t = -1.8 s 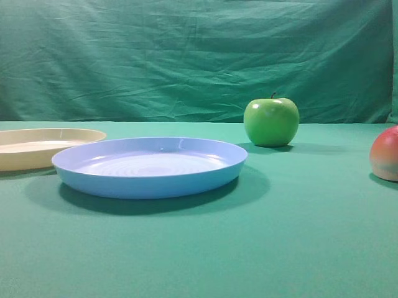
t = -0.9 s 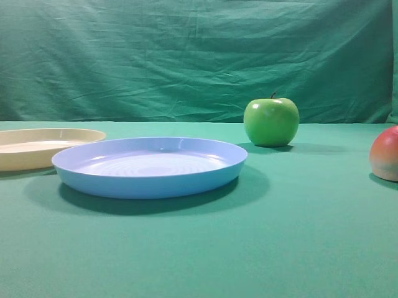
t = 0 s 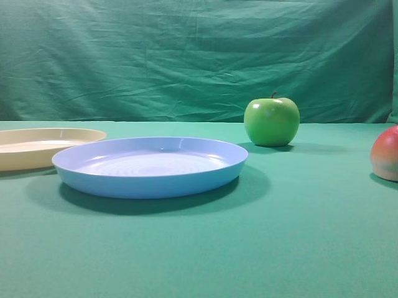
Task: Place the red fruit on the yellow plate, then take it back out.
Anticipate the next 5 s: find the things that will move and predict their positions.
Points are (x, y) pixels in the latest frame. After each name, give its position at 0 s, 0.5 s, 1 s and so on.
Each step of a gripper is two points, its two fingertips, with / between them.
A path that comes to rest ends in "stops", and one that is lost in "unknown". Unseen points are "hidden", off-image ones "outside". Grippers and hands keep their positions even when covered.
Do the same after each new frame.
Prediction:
red fruit: (396, 153) (396, 153) (396, 153) (396, 153) (397, 153) (397, 152) (352, 108) (282, 39) (169, 12) (59, 36) (42, 92)
black robot gripper: outside outside outside outside outside (387, 166)/(397, 156) (341, 121)/(357, 112) (271, 51)/(294, 42) (158, 24)/(186, 18) (47, 48)/(79, 43) (18, 107)/(66, 103)

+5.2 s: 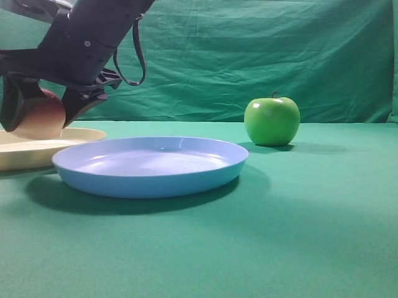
red fruit: (37, 114) (25, 132) stops
black robot gripper: (8, 130)/(63, 127) (24, 86)/(80, 88) outside outside outside outside outside outside outside outside outside

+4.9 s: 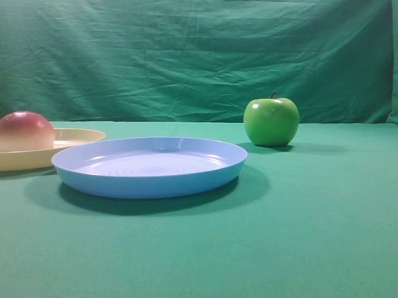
black robot gripper: outside outside outside outside outside (94, 37)/(102, 40) (40, 60)/(53, 64) (0, 72)/(32, 85) (0, 82)/(49, 112) (1, 115)/(50, 125) (2, 145)/(47, 132)

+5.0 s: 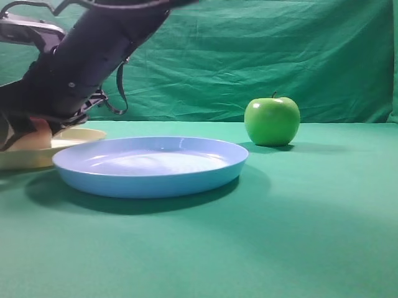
red fruit: (24, 133) (12, 95) hidden hidden hidden (397, 67) (397, 119) (397, 156) stops
black robot gripper: (3, 149)/(49, 135) (0, 106)/(34, 95) outside outside outside (388, 83)/(397, 74) (375, 136)/(397, 127) (357, 137)/(397, 132) outside outside outside

